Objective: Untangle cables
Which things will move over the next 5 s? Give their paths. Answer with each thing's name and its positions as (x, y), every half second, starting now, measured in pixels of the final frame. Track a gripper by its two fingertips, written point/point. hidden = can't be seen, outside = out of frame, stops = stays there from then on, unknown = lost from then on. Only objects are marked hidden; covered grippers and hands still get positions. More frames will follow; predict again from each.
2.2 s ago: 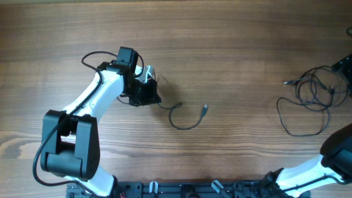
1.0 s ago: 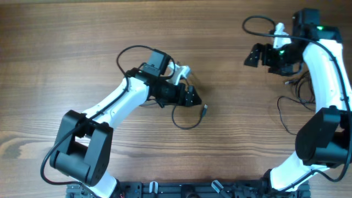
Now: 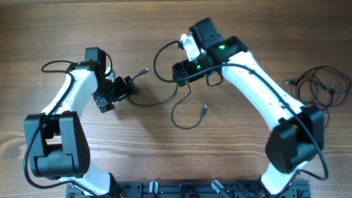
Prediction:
black USB cable: (174, 98) (174, 98) (199, 72) (273, 38) (328, 48) (326, 57) (326, 68) (327, 80) (327, 87) stops
robot's left gripper: (116, 107)/(137, 94) (113, 107)/(134, 94) (113, 107)/(134, 94) (113, 107)/(134, 94) (113, 108)/(134, 95) (113, 109)/(134, 95) (113, 110)/(134, 96) (113, 110)/(134, 96) (116, 105)/(137, 92) (130, 101)/(154, 96) (111, 106)/(136, 95)
robot's right gripper: (174, 79)/(196, 69) (183, 85)/(183, 85) (202, 65)/(202, 65) outside outside outside outside (348, 59)/outside (326, 53)/(344, 76) (256, 46)/(282, 52) (217, 72)/(242, 71)

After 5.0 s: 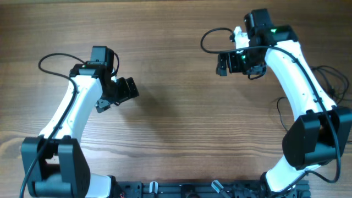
robot's left gripper: (111, 106)/(136, 95) (114, 112)/(138, 102) (108, 112)/(133, 105) stops
robot's right gripper: (217, 72)/(242, 71) (219, 85)/(244, 84) (230, 83)/(257, 80) (227, 84)/(254, 82) (238, 82)/(268, 79) (259, 80)/(295, 75) (258, 93)/(294, 87) (256, 98)/(289, 93) (246, 104)/(276, 99) stops

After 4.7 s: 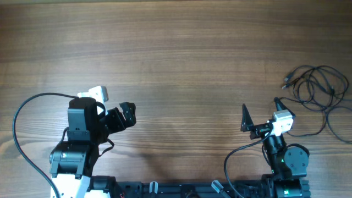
robot's left gripper: (108, 112)/(133, 105) (108, 112)/(133, 105) (108, 112)/(133, 105) (103, 105)/(131, 103) (101, 102)/(130, 106) (102, 98)/(133, 105) (107, 102)/(136, 110) stops

